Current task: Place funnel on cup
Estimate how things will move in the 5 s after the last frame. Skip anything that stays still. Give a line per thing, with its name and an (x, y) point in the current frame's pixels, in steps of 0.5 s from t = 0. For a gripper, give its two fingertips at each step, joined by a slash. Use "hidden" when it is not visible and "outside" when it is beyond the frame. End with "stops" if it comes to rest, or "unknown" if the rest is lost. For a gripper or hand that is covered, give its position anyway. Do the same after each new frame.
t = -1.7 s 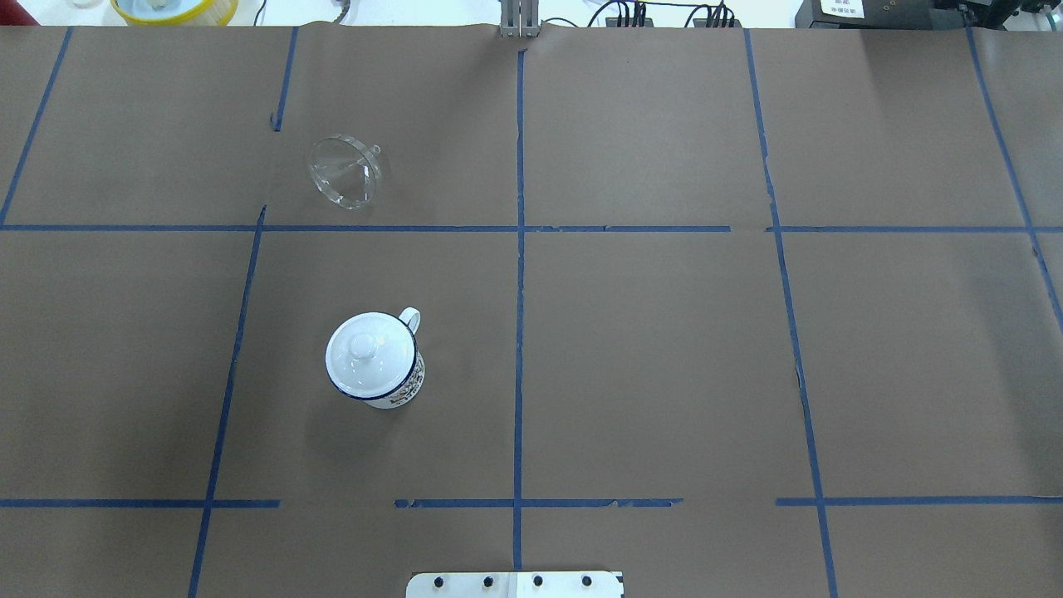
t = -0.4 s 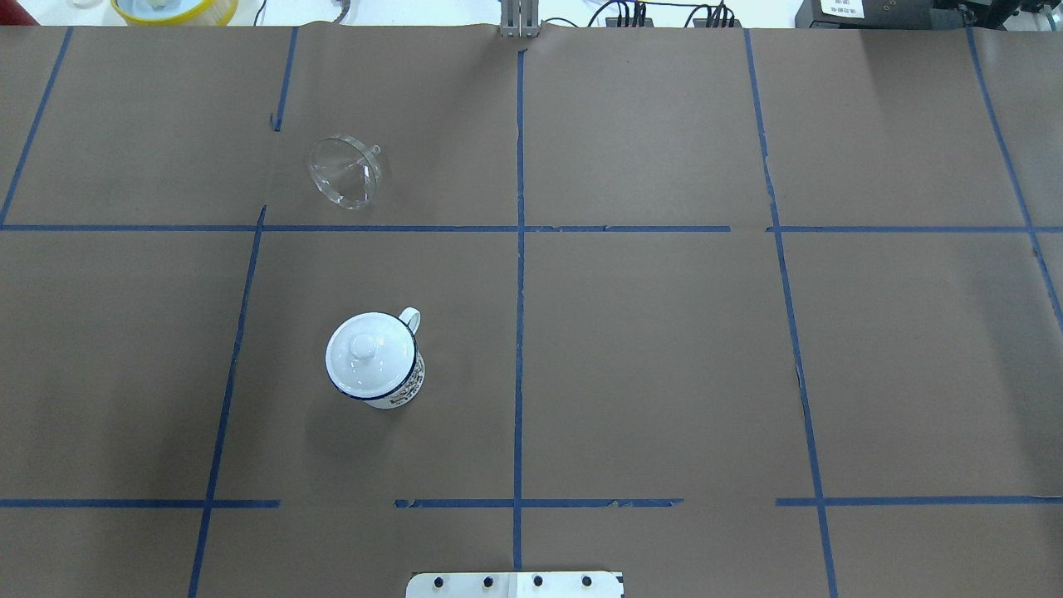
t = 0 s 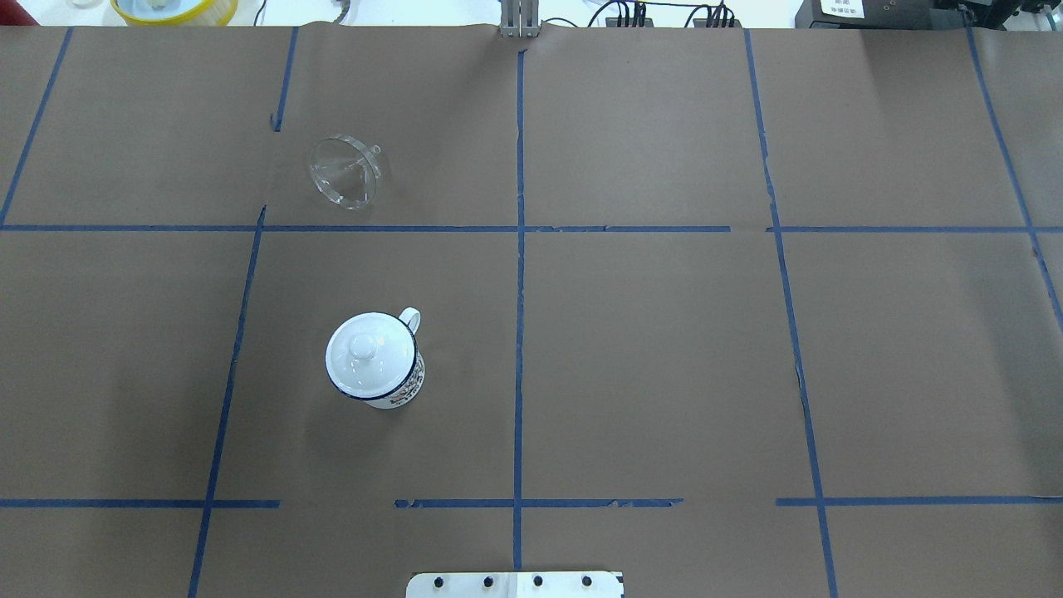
white enamel lid: (369, 354) (369, 354) (369, 354) (369, 354) (369, 354) (369, 354) (368, 353) (349, 336) (292, 298) (252, 327) (263, 348)
robot's left gripper: outside outside/(45, 177) (138, 216)/(207, 200) (270, 288)/(340, 266) (321, 338)/(385, 316) (332, 352)/(387, 332) (349, 350)/(374, 341) (337, 326)/(364, 316) (267, 290)/(296, 280) (227, 322)/(255, 314) (252, 353)/(277, 345)

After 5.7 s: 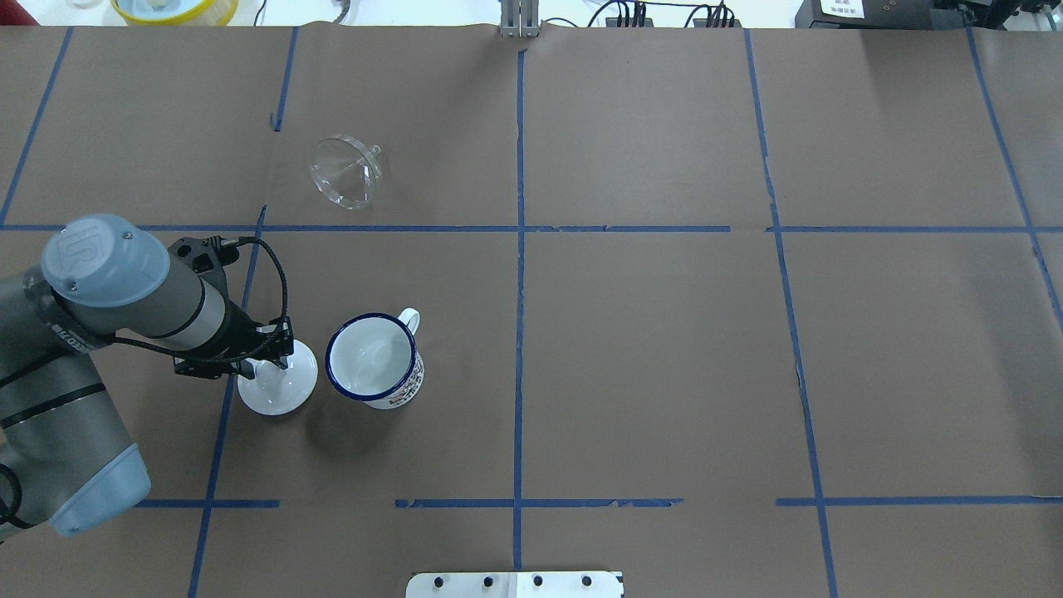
clear funnel: (345, 171) (345, 171) (345, 171) (345, 171) (346, 169) (349, 158) (352, 148) (346, 157) (324, 208) (318, 272) (337, 327)
robot's left gripper: (256, 371)/(284, 363) (234, 355)/(298, 333) (263, 242)/(313, 197) (307, 160)/(323, 100) (326, 152)/(331, 92) (339, 143)/(343, 99) (347, 118)/(347, 115) (356, 97)/(356, 94) (348, 134)/(349, 131) (345, 231)/(347, 228) (367, 290)/(370, 287)

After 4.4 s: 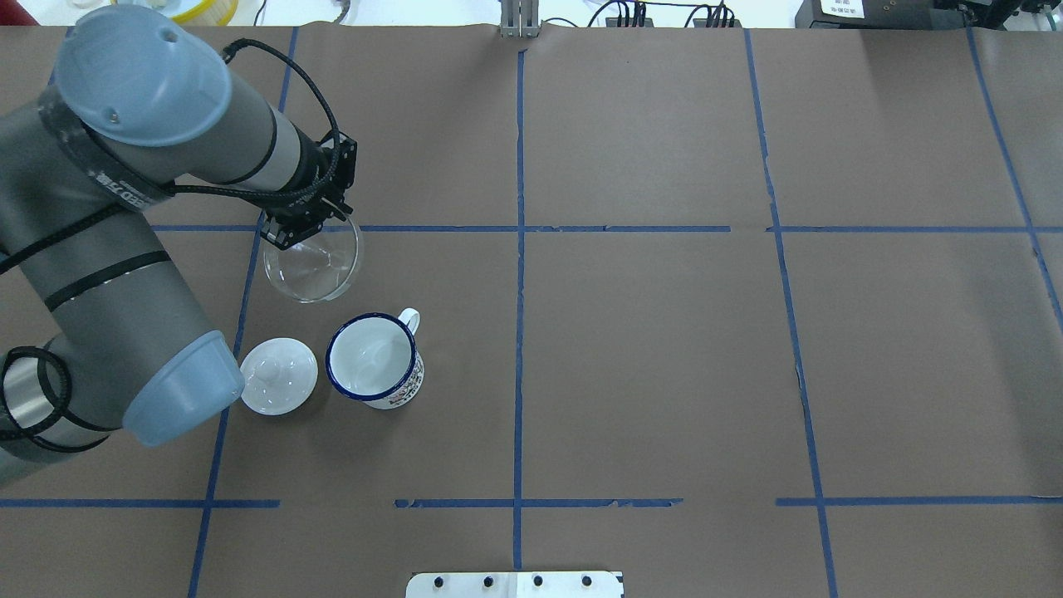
clear funnel: (312, 256) (332, 311) (351, 341) (365, 350) stops
robot's left gripper: (342, 210)/(344, 207) (361, 272)/(363, 269) (378, 313)/(380, 311) (387, 319)/(389, 317) (391, 324)/(393, 322) (394, 323)/(396, 321) (395, 323)/(399, 319) (366, 331)/(417, 291) (279, 258)/(351, 224) (87, 165)/(173, 159) outside

